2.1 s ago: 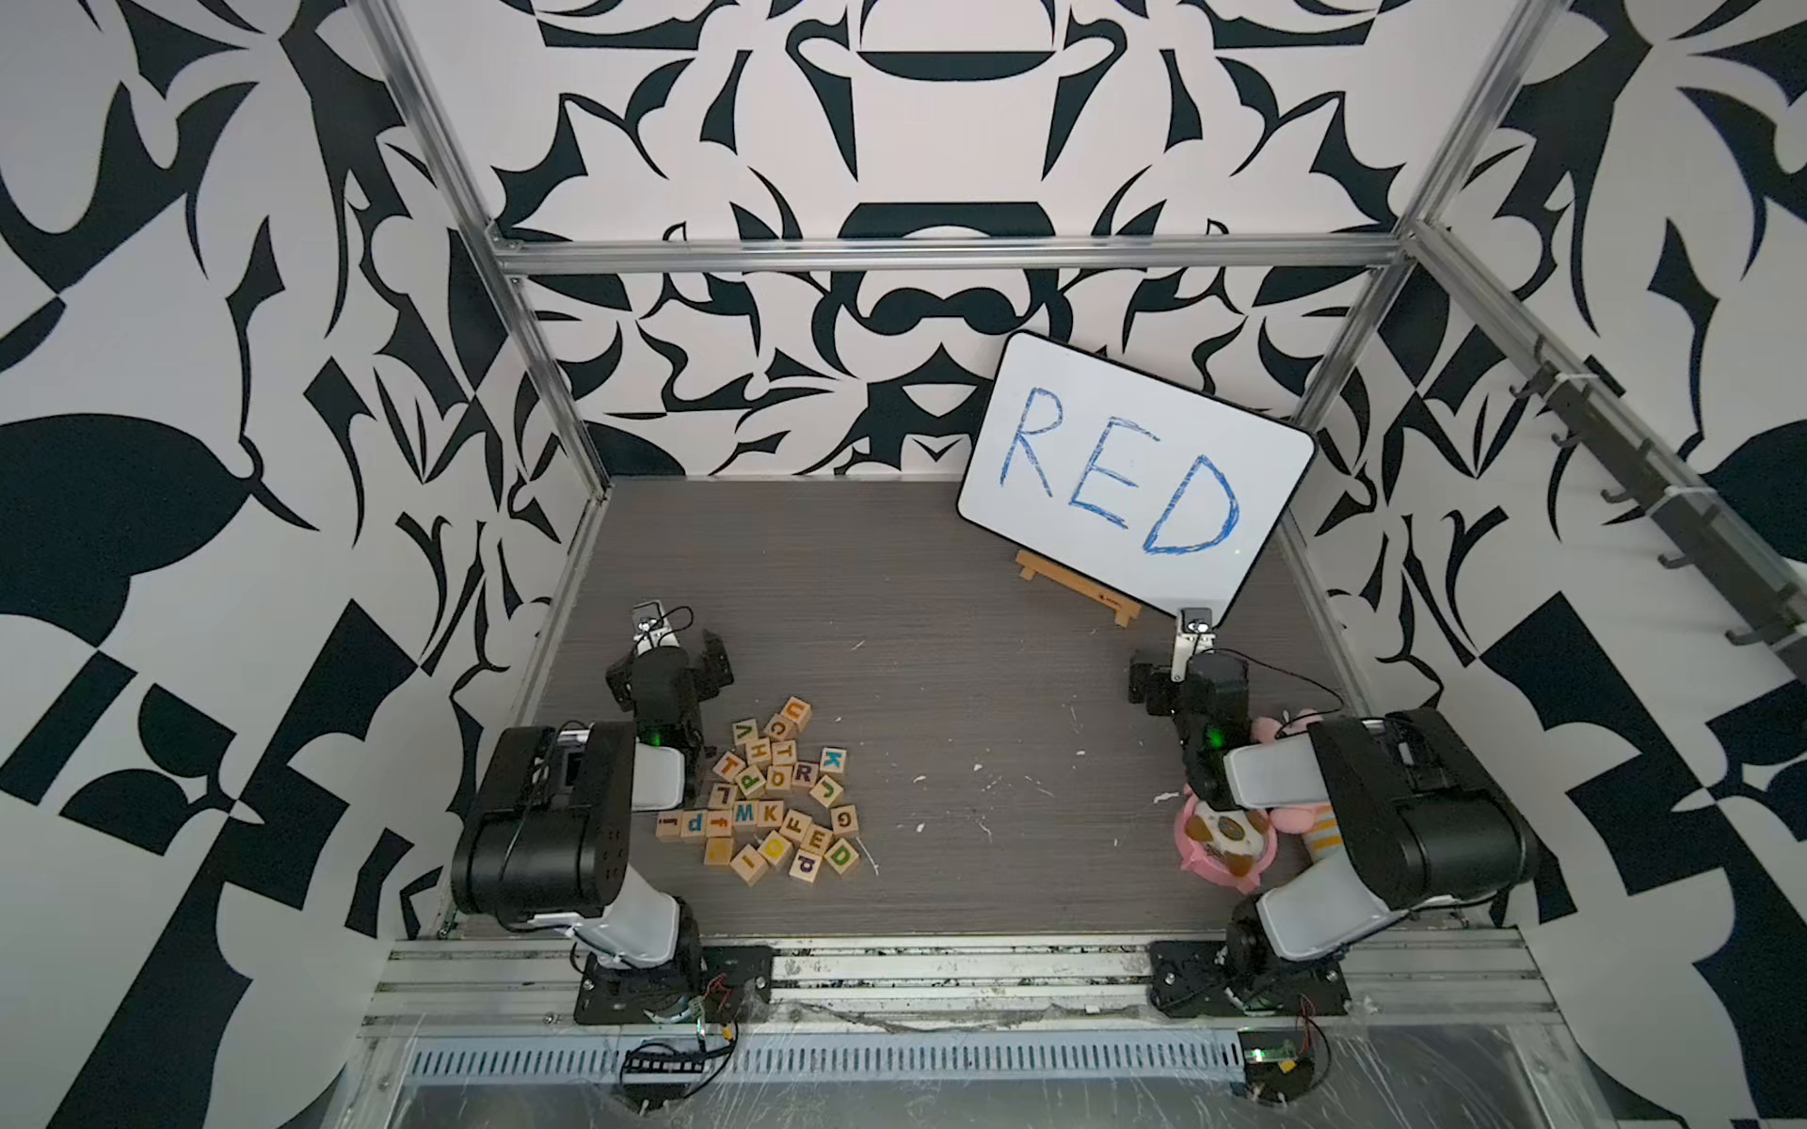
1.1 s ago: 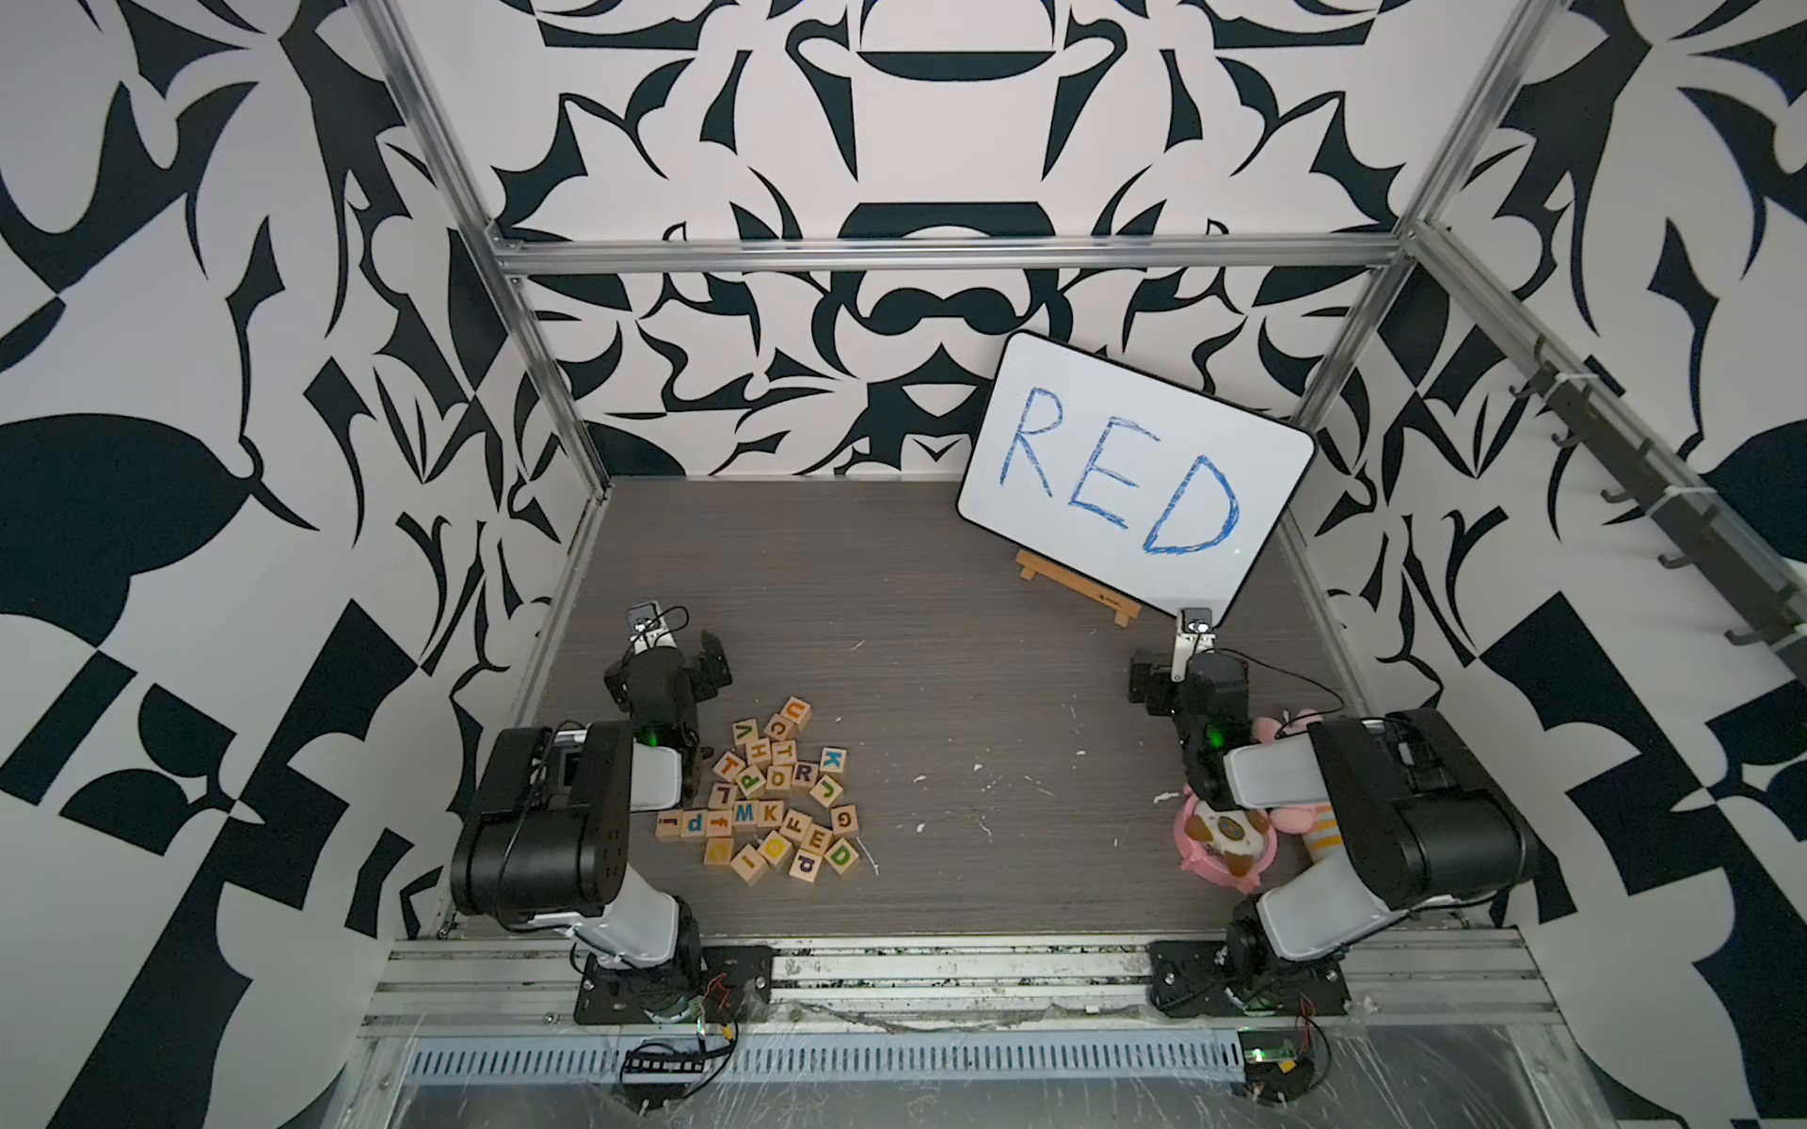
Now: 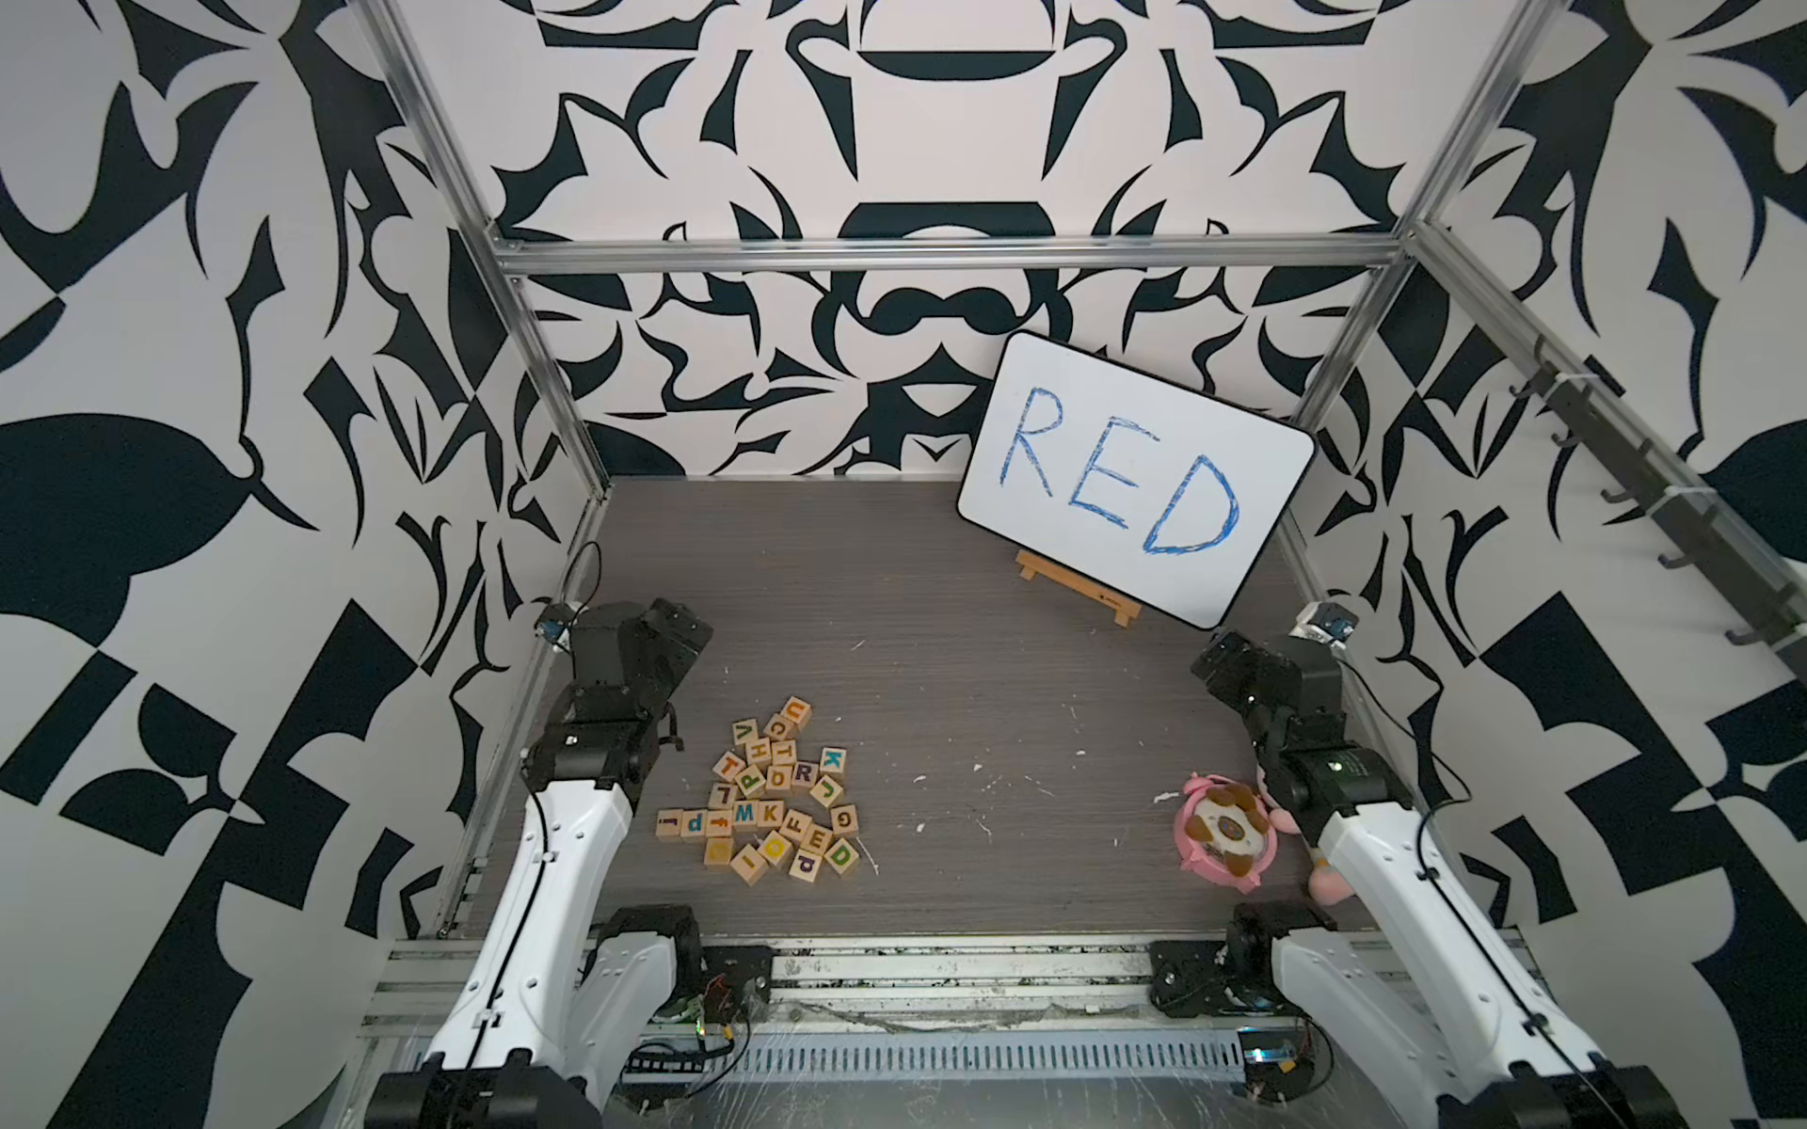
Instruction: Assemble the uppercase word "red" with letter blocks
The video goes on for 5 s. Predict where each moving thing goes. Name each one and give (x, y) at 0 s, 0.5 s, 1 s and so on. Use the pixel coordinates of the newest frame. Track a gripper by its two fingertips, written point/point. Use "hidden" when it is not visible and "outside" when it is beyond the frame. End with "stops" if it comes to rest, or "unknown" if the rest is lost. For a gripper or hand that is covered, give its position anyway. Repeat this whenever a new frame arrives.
robot's left gripper: (639, 675)/(683, 613) (754, 704)/(804, 654) (724, 730)/(787, 678) (710, 760)/(767, 700) (760, 772)/(796, 739) (784, 790)/(807, 774) stops
robot's right gripper: (1216, 634)/(1275, 674) (1101, 642)/(1158, 660) (968, 723)/(1016, 695) (965, 725)/(1010, 694) (995, 700)/(1047, 678) (1002, 716)/(1051, 693) stops

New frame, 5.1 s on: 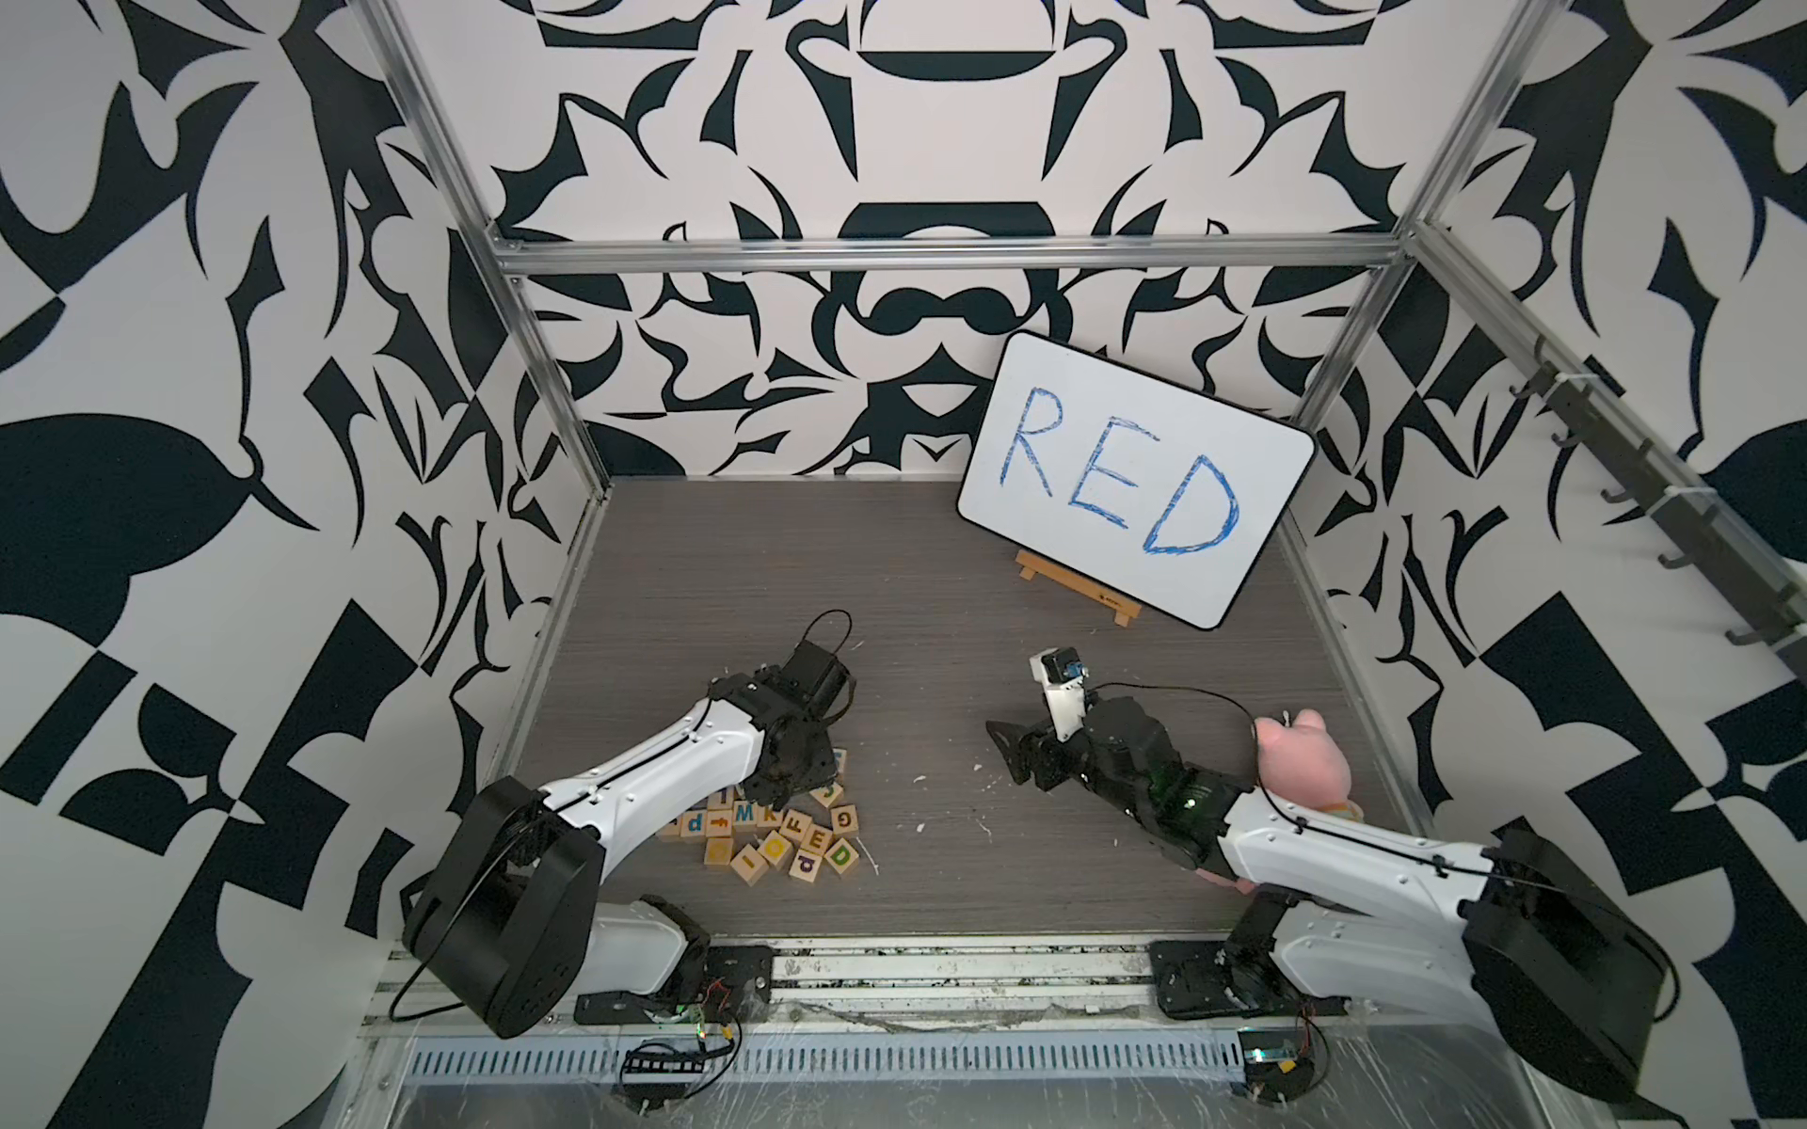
robot's left gripper: (783, 782)/(815, 772) (784, 779)/(817, 768) (788, 779)/(818, 770) (786, 781)/(816, 773) (787, 781)/(817, 773) (788, 778)/(813, 771) (788, 771)/(810, 765) (795, 721)/(816, 712) (942, 654)/(962, 650) (982, 627)/(1002, 625) (959, 633)/(979, 630)
robot's right gripper: (991, 725)/(1039, 700) (991, 727)/(1039, 702) (991, 727)/(1039, 702) (991, 727)/(1038, 703) (990, 729)/(1038, 704) (990, 729)/(1038, 704) (990, 729)/(1038, 704) (998, 715)/(1047, 692) (1098, 677)/(1159, 679) (1124, 688)/(1184, 694) (1123, 686)/(1182, 693)

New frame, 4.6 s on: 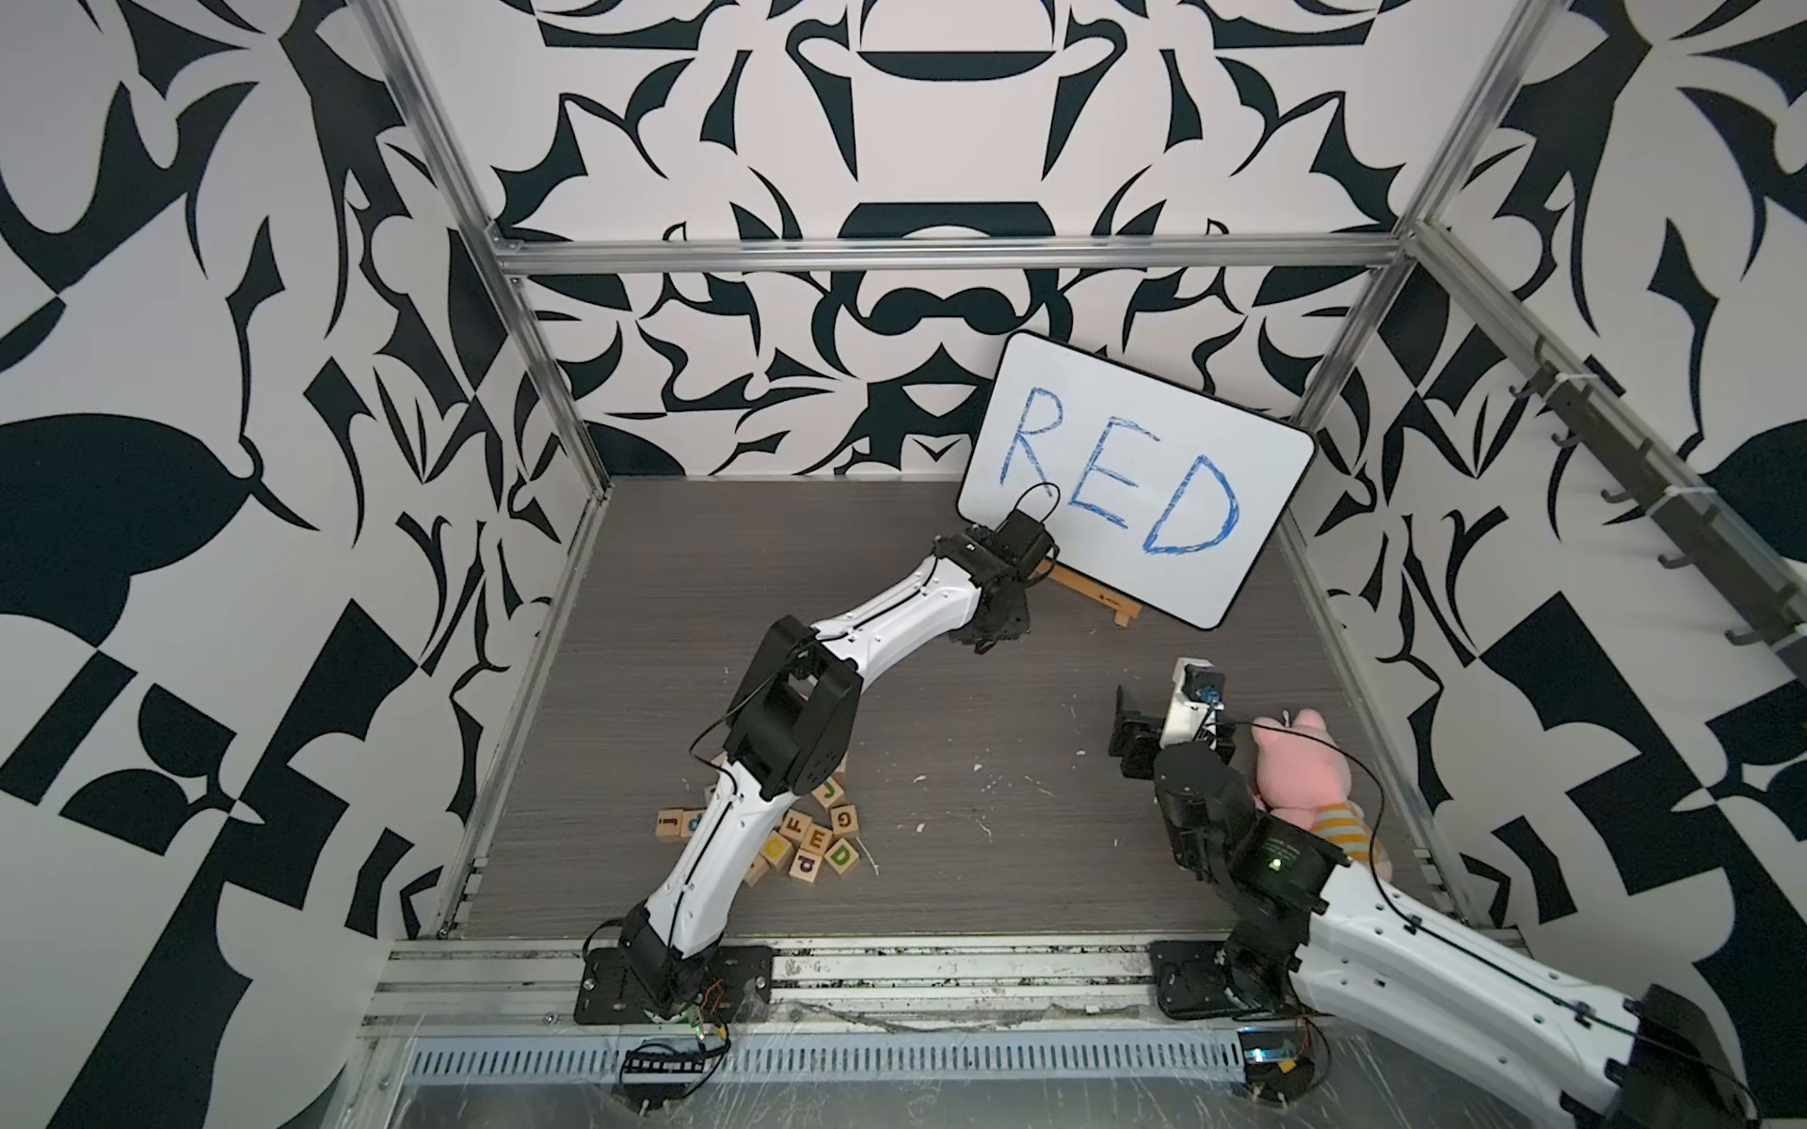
robot's left gripper: (978, 627)/(997, 625) (958, 638)/(977, 636) (950, 646)/(976, 644) (941, 638)/(978, 636) (843, 632)/(910, 623) (762, 716)/(836, 691) (761, 780)/(819, 756) (769, 806)/(812, 787) (781, 817)/(794, 810) (788, 835)/(801, 829) (797, 837)/(823, 826)
robot's right gripper: (1121, 690)/(1182, 696) (1122, 687)/(1182, 693) (1119, 686)/(1179, 692) (1111, 687)/(1170, 690) (1090, 691)/(1147, 689) (1080, 692)/(1131, 693) (1029, 696)/(1071, 695) (958, 772)/(996, 753) (946, 795)/(980, 765) stops

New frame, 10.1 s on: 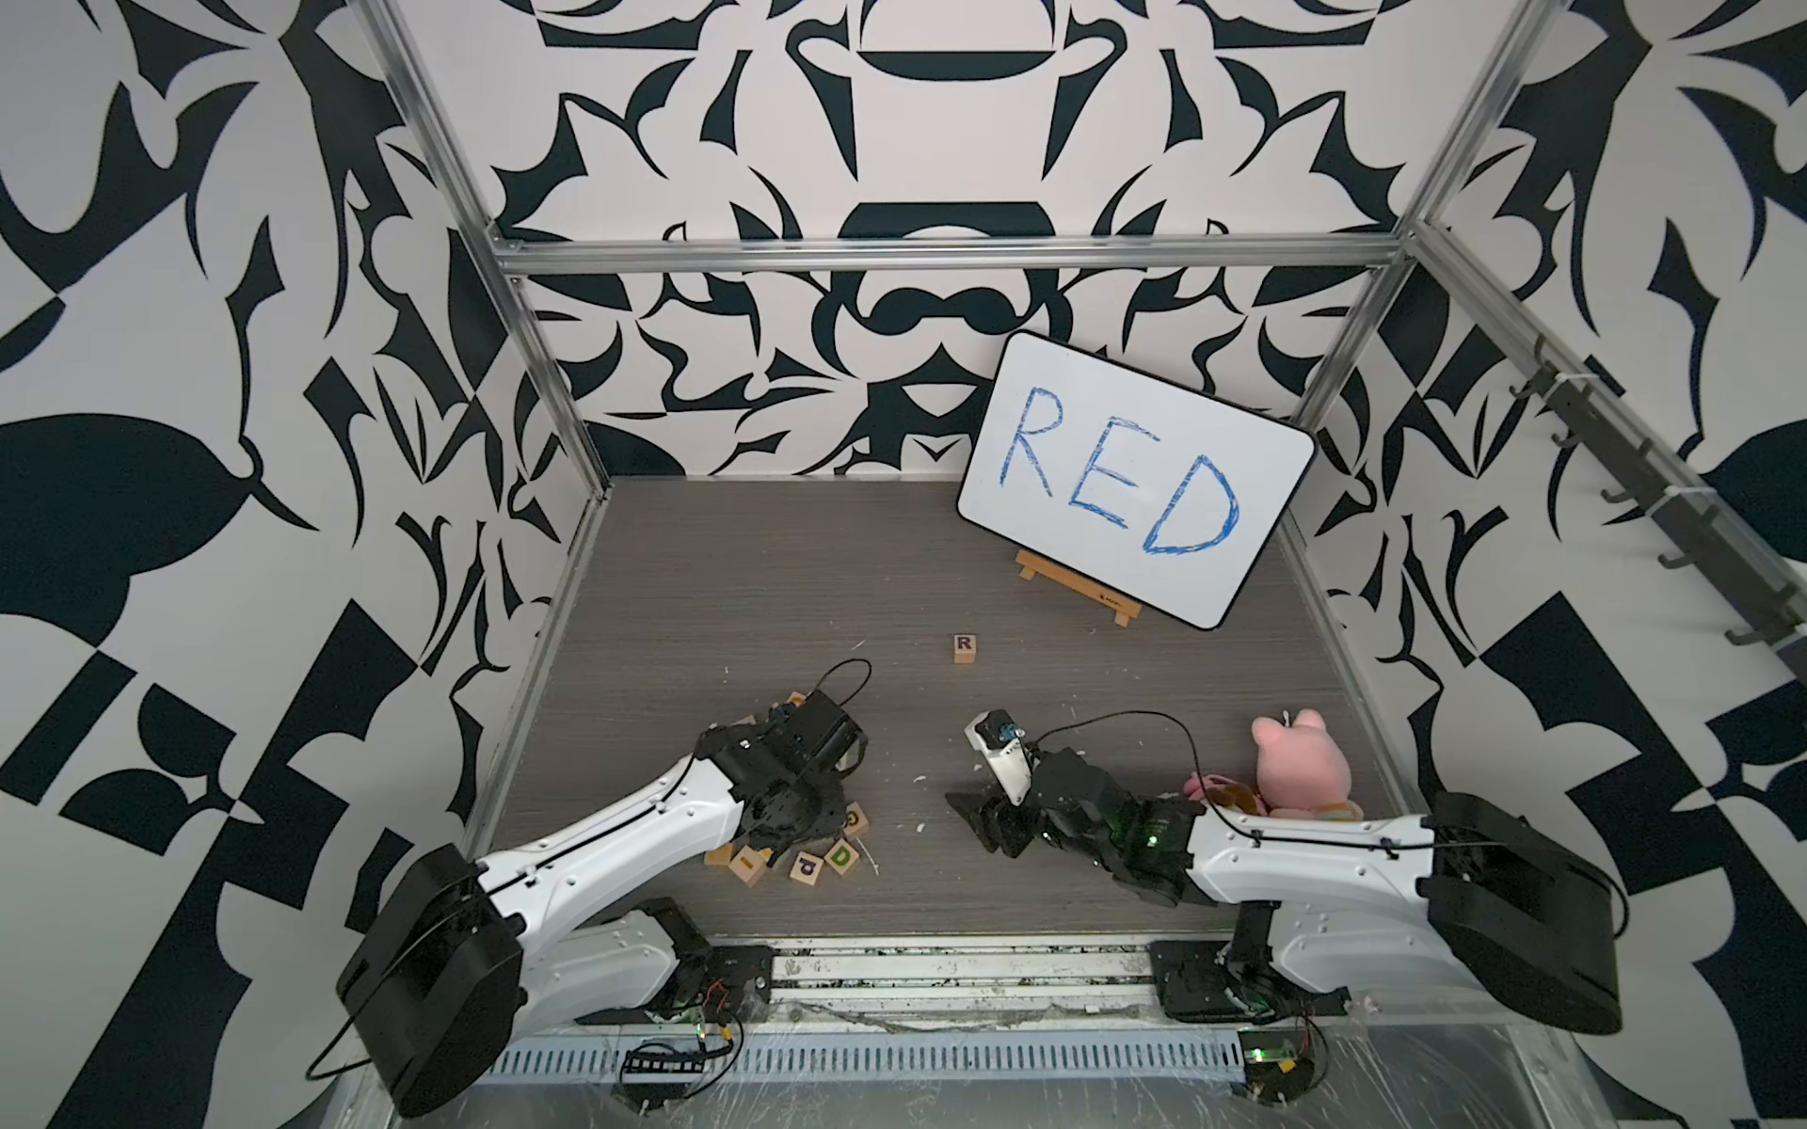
robot's left gripper: (805, 823)/(829, 817) (821, 783)/(844, 775) (939, 687)/(960, 681) (1005, 647)/(1025, 643) (995, 645)/(1015, 643) (988, 642)/(1008, 640) stops
robot's right gripper: (951, 796)/(985, 762) (964, 776)/(1002, 745) (1060, 729)/(1108, 716) (1070, 739)/(1118, 727) (1060, 749)/(1107, 734) stops

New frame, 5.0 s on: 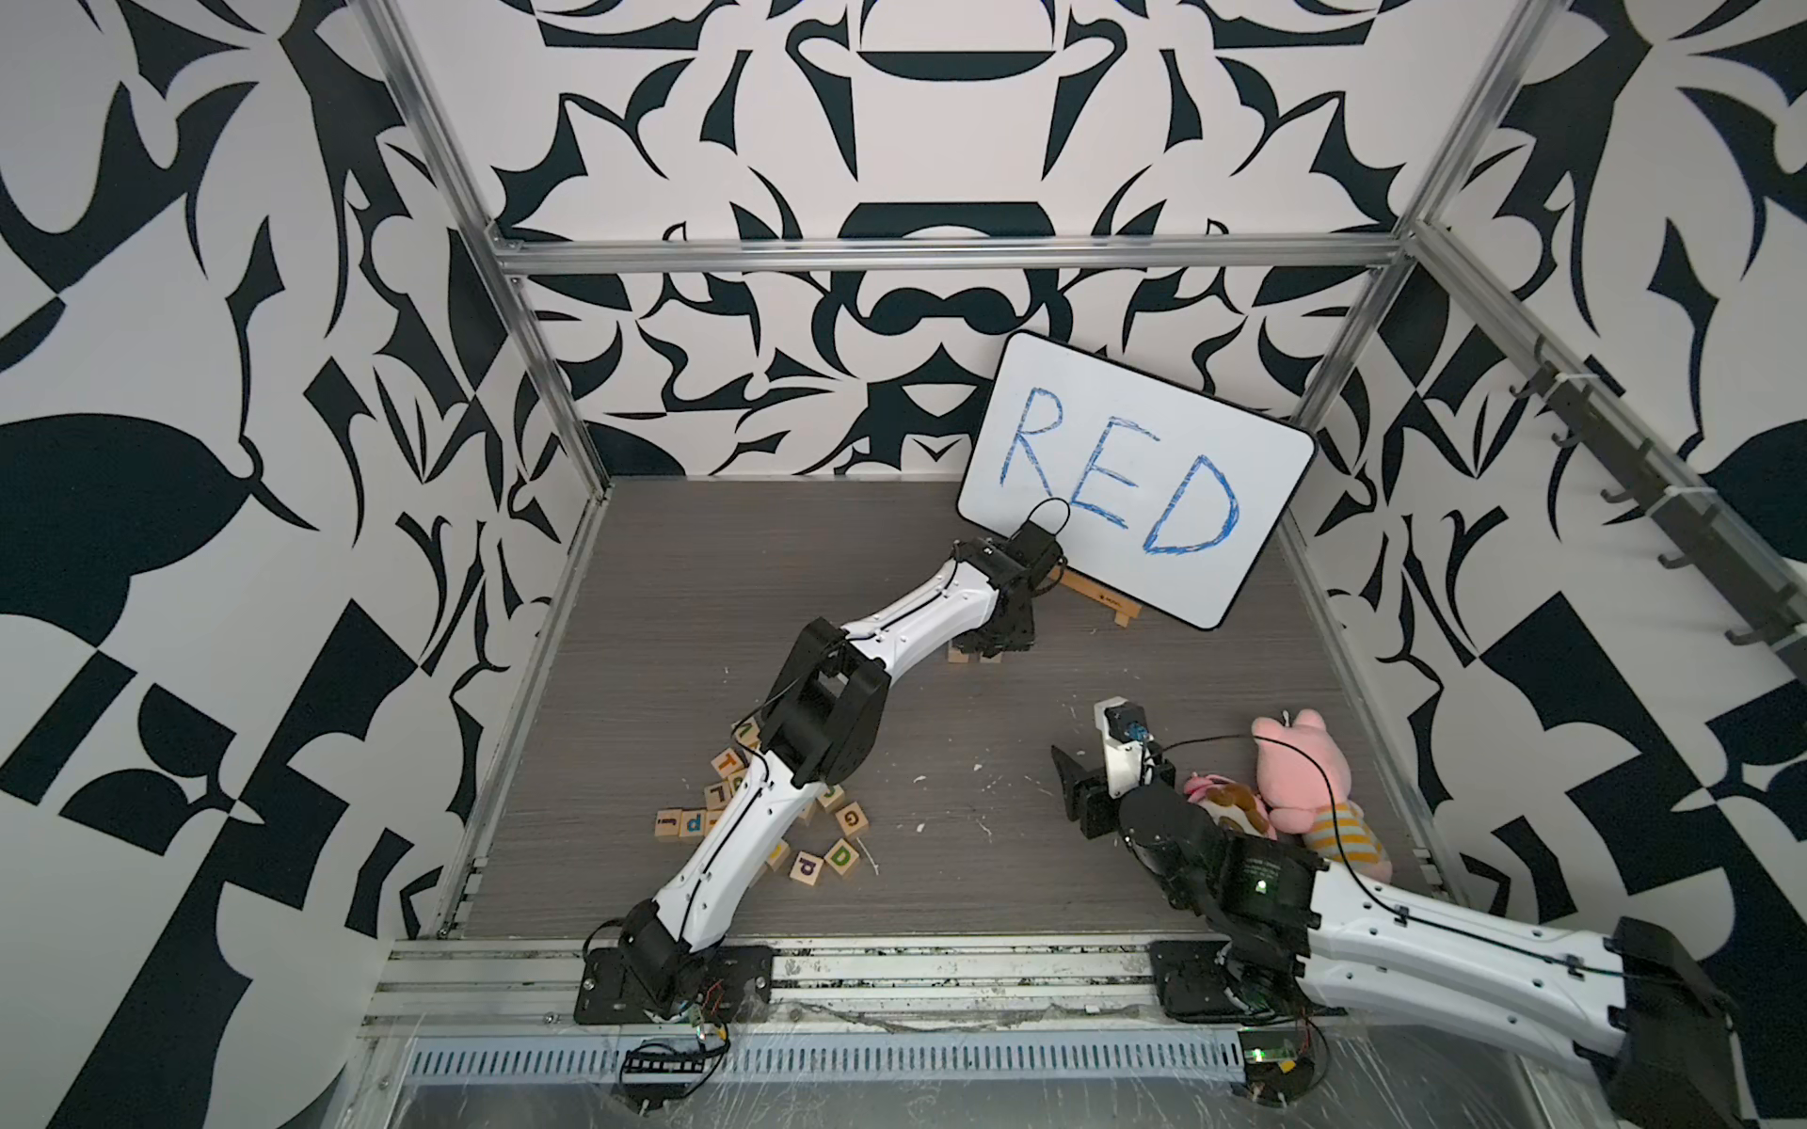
robot's left gripper: (976, 641)/(1006, 640) (952, 609)/(987, 608) (845, 671)/(886, 667) (758, 737)/(820, 714) (743, 780)/(805, 754) (745, 790)/(807, 763) (771, 799)/(829, 783) (822, 817)/(865, 817) (832, 843)/(866, 848) stops
robot's right gripper: (1054, 750)/(1101, 735) (1054, 750)/(1100, 735) (1041, 760)/(1086, 741) (979, 763)/(1019, 735) (932, 791)/(964, 750) (932, 796)/(962, 752) (933, 797)/(963, 753) (960, 769)/(997, 730) (1003, 743)/(1047, 715) stops

